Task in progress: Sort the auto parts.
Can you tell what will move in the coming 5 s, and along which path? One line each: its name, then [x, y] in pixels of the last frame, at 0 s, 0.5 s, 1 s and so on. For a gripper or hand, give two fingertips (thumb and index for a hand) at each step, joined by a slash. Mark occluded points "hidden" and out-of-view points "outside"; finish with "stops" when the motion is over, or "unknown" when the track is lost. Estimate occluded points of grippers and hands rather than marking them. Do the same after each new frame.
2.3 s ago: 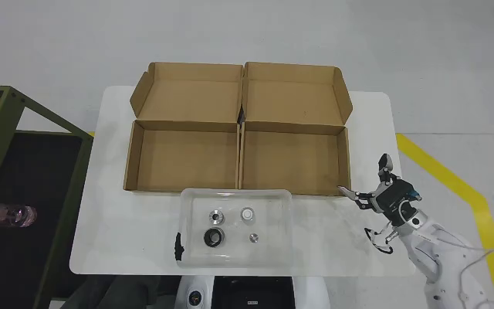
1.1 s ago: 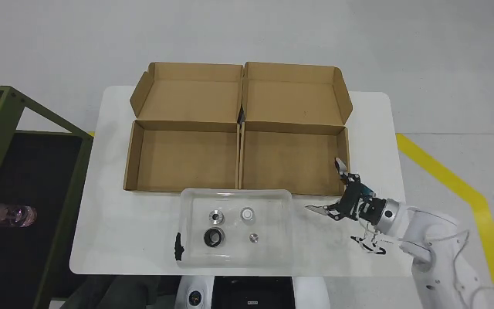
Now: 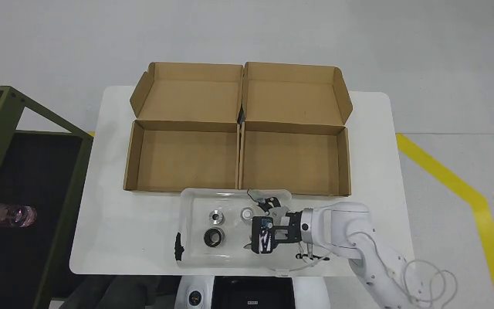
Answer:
small white-capped bottle: [248, 216] [247, 216] [246, 217] [244, 219] [243, 213] [250, 200] [261, 178] [268, 153] [263, 145] stops
robot's right gripper: [246, 249]/[249, 192] [242, 255]/[243, 199] [239, 239]/[240, 205] [237, 228]/[238, 212] [231, 228]/[231, 209] [243, 210]/[246, 189] [253, 189]/[257, 168] [261, 155]/[267, 140] [255, 147]/[261, 135] [252, 144]/[259, 133] [250, 147]/[260, 131]

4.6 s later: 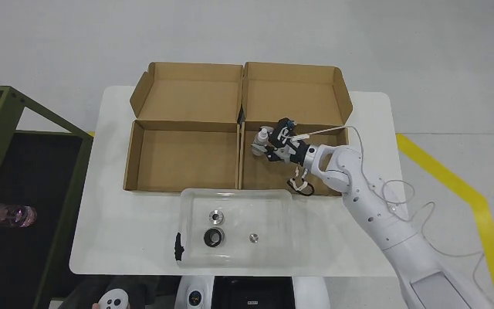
small silver metal plug: [253, 238] [253, 238] [253, 238] [253, 238] [253, 238] hidden hidden hidden [253, 238] [250, 237] [243, 232]
robot's right gripper: [252, 144]/[259, 133] [249, 150]/[263, 127] [248, 159]/[264, 121] [242, 206]/[254, 151] [242, 237]/[248, 181] [247, 248]/[252, 191] [252, 254]/[253, 201] [255, 256]/[252, 205] [252, 251]/[248, 216] [248, 239]/[247, 232] [237, 236]/[236, 229]

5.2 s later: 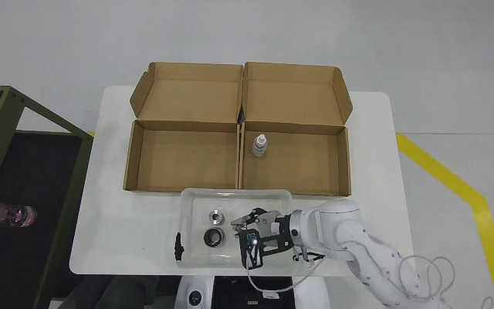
small silver metal plug: [239, 229] [252, 204] [272, 183] [276, 168] [280, 161] [282, 156] hidden hidden [279, 155] stops
robot's right gripper: [235, 232]/[235, 224] [248, 208]/[248, 200] [266, 187]/[267, 179] [268, 171]/[270, 164] [272, 163]/[274, 156] [275, 159]/[277, 153] [274, 162]/[277, 149] [274, 164]/[279, 143] [262, 189]/[266, 164] [238, 219]/[238, 192] [223, 228]/[221, 203]

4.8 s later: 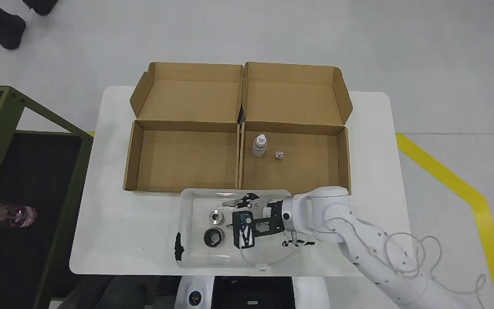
silver metal bushing: [216, 217] [216, 217] [216, 217] [216, 217] [216, 217] [214, 218] [210, 219] [206, 217] [209, 208] [214, 193] [214, 171]
robot's right gripper: [228, 227]/[226, 201] [221, 226]/[219, 203] [221, 224]/[219, 202] [219, 226]/[216, 204] [215, 228]/[211, 205] [214, 226]/[211, 208] [209, 227]/[206, 212] [203, 228]/[200, 211] [206, 216]/[205, 198] [211, 203]/[210, 185] [208, 177]/[210, 160]

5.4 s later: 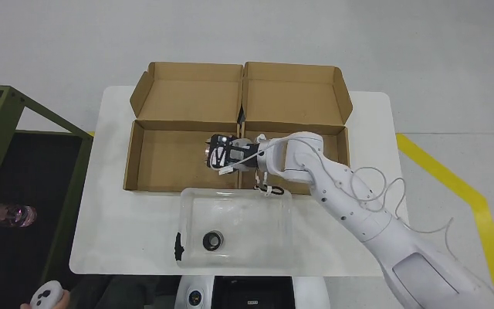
white handheld controller: [46, 297] [59, 284] [63, 279] [51, 289] [39, 298] hidden hidden hidden hidden hidden hidden
human hand: [24, 304]/[66, 291] [39, 288]/[77, 279] [46, 280]/[81, 273] [34, 292]/[70, 284] [22, 304]/[59, 294] outside outside outside outside outside outside
robot's right gripper: [207, 161]/[210, 145] [208, 156]/[211, 142] [211, 153]/[214, 140] [211, 157]/[215, 138] [198, 155]/[202, 133] [193, 187]/[194, 161] [202, 225]/[201, 196] [210, 244]/[208, 216] [214, 257]/[210, 225] [214, 256]/[209, 225] [209, 255]/[204, 223]

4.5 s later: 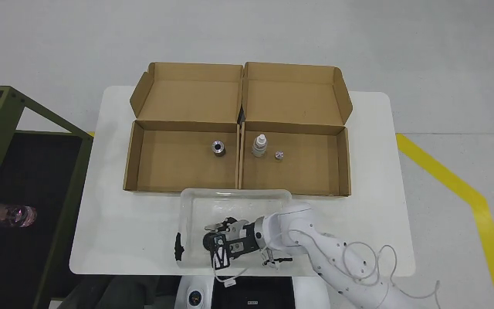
black ring bearing: [213, 241] [211, 241] [205, 239] [206, 227] [213, 211] [222, 194] [222, 175] [215, 163] stops
white handheld controller: hidden hidden hidden hidden hidden hidden hidden [52, 303] [56, 301] [60, 299] [64, 297]
human hand: outside outside outside outside outside outside outside [33, 307]/[71, 301] [37, 307]/[74, 298] [42, 305]/[78, 295] [46, 304]/[82, 292]
robot's right gripper: [214, 256]/[209, 225] [209, 255]/[204, 223] [203, 254]/[199, 231] [201, 241]/[198, 217] [207, 226]/[206, 199] [218, 207]/[220, 179] [216, 188]/[219, 162] [208, 174]/[212, 151] [207, 173]/[210, 152] [208, 176]/[211, 155] [211, 176]/[214, 156]

